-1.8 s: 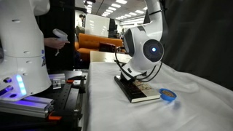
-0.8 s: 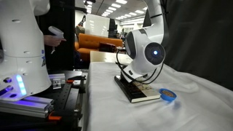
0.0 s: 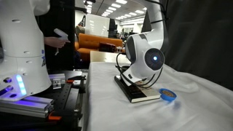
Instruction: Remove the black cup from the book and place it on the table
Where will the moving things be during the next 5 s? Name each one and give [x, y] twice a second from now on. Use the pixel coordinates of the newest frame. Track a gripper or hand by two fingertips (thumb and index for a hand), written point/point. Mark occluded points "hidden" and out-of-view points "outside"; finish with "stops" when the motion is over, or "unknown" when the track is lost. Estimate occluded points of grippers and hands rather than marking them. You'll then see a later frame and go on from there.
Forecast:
black cup: [127, 74] [127, 74] [127, 74] [127, 74] [127, 74] [127, 74] [127, 74] [127, 73] [129, 73] [131, 73] [131, 73]
human hand: [63, 38]/[70, 42] [65, 38]/[72, 42] [64, 37]/[71, 41] [63, 36]/[70, 40] [63, 36]/[70, 40] [63, 36]/[69, 39] [63, 36]/[68, 39] [63, 36]/[67, 39] stops
gripper: [123, 77]/[136, 80] [127, 80]/[140, 83] [129, 81]/[142, 83] [129, 80]/[141, 82] [129, 80]/[141, 82] [129, 79]/[141, 81] [129, 79]/[141, 81] [129, 79]/[140, 81] [132, 80]/[137, 81] stops

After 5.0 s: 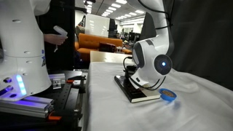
black cup: [131, 73] [134, 72] [139, 72] [144, 73] [148, 76] [152, 79] [153, 79] [154, 79] [152, 79] stops
human hand: [63, 35]/[67, 37] [65, 32]/[69, 34] [69, 30]/[73, 32] [73, 29]/[77, 31] [76, 28]/[80, 30] [76, 28]/[80, 30] [76, 29]/[80, 31] [75, 30]/[79, 32] [72, 31]/[76, 33] [71, 30]/[76, 32] [67, 27]/[73, 29]
gripper: [133, 80]/[135, 81] [136, 80]/[138, 80] [141, 78]/[143, 78] [147, 79]/[149, 79] [151, 83]/[153, 83] [155, 85]/[157, 85] [156, 87]/[158, 87] [155, 86]/[157, 87] [152, 86]/[154, 86] [150, 85]/[153, 86] [149, 85]/[154, 86]

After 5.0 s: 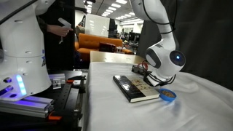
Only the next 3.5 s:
blue bowl of cereal: [167, 95] [167, 95] [168, 95] [172, 98] [176, 101] stops
human hand: [67, 27]/[73, 29] [64, 25]/[71, 28] [62, 21]/[69, 24] [59, 21]/[65, 24] [55, 21]/[62, 24] [47, 19]/[53, 21] [43, 17]/[48, 19] outside
gripper: [149, 85]/[154, 86] [149, 85]/[154, 86] [149, 85]/[157, 87] [153, 90]/[167, 93] [147, 87]/[160, 91] [143, 82]/[156, 85] [141, 75]/[153, 78] [138, 72]/[150, 75]

